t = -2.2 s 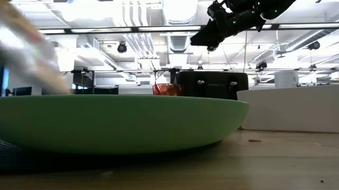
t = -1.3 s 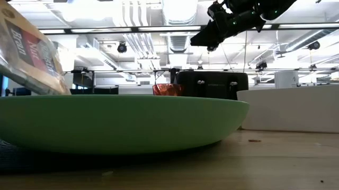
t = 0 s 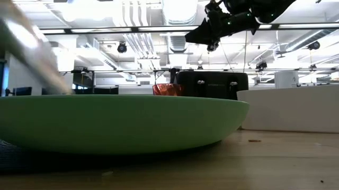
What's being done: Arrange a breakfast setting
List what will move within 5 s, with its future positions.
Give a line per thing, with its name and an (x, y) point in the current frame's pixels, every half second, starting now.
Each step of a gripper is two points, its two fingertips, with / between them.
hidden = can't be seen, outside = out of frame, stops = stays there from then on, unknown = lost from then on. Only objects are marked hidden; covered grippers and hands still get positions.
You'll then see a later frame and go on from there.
Raisin Nut Bran cereal box: (25, 47) (25, 47) (24, 53) (22, 54) (22, 56) (23, 54) (29, 51) (48, 39) (74, 21) (105, 15) (105, 18)
robot's left gripper: outside outside outside outside outside outside outside (13, 13)/(13, 13) (54, 16)/(54, 16) (86, 19)/(86, 19) (89, 33)/(89, 33)
robot's right gripper: (185, 37)/(186, 40) (184, 39)/(185, 42) (184, 40)/(185, 43) (185, 42)/(186, 45) (185, 42)/(186, 45) (185, 43)/(186, 46) (185, 43)/(186, 46) (185, 43)/(186, 47) (185, 44)/(185, 48) (163, 28)/(164, 35) (144, 13)/(143, 20)

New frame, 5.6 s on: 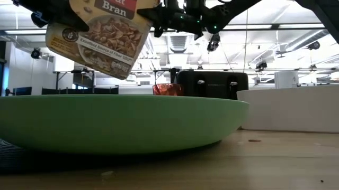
Raisin Nut Bran cereal box: (105, 23) (104, 45) (111, 77) stops
robot's left gripper: (86, 30)/(88, 29) (75, 24)/(84, 21) (69, 24)/(78, 20) (74, 29)/(83, 26) (79, 35)/(88, 31) (88, 42)/(97, 36) (92, 44)/(100, 43) stops
robot's right gripper: (139, 12)/(139, 12) (135, 37)/(135, 37) (127, 65)/(127, 65) (124, 66)/(126, 66) (126, 61)/(133, 63) (148, 47)/(156, 52) (202, 54)/(211, 55) (205, 73)/(214, 73) (209, 76)/(211, 76) (210, 64)/(210, 64) (206, 32)/(207, 33)

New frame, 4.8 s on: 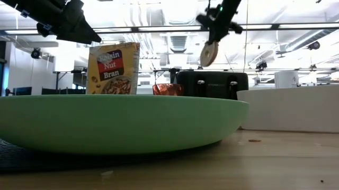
bagel half: (209, 53) (196, 31) (179, 50) (153, 94) hidden hidden hidden hidden hidden hidden hidden
white container: (291, 110) (291, 110) (291, 110) (291, 110) (291, 110) (291, 110) (291, 110) (290, 110) (284, 109) (282, 109) (280, 109)
robot's right gripper: (210, 45)/(211, 45) (195, 21)/(195, 22) (172, 38)/(172, 40) (146, 82)/(147, 87) (160, 67)/(161, 75) (215, 62)/(212, 67) (270, 88)/(262, 88) (283, 102)/(273, 102) (275, 116)/(264, 114) (259, 100)/(246, 101) (258, 116)/(249, 115)

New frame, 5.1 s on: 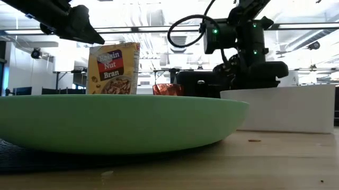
red apple: hidden hidden (227, 64) (215, 58) (225, 74) (220, 73) (209, 93) (195, 94) (182, 95) (174, 96) (174, 96)
robot's right gripper: (259, 119)/(249, 117) (251, 101)/(246, 101) (233, 64)/(233, 68) (222, 54)/(220, 63) (239, 67)/(230, 76) (237, 64)/(226, 77) (227, 61)/(209, 81) (213, 58)/(196, 73) (177, 35)/(172, 44) (172, 47)/(175, 50) (176, 55)/(180, 56)

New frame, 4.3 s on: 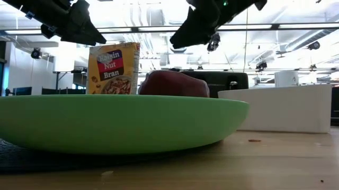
robot's left gripper: (96, 44)/(105, 43) (96, 44)/(104, 43) (96, 43)/(105, 43) (96, 43)/(105, 43) (97, 43)/(105, 42) (87, 84)/(85, 87) (72, 107)/(69, 114) (70, 110)/(70, 112) (78, 100)/(78, 101) (78, 99)/(74, 103) (87, 79)/(83, 84)
robot's right gripper: (170, 41)/(173, 46) (174, 53)/(178, 55) (174, 55)/(177, 56) (169, 66)/(172, 66) (169, 72)/(172, 72) (168, 70)/(172, 70) (168, 64)/(171, 64) (168, 60)/(171, 60) (168, 60)/(171, 61) (170, 64)/(173, 64) (172, 60)/(175, 60)

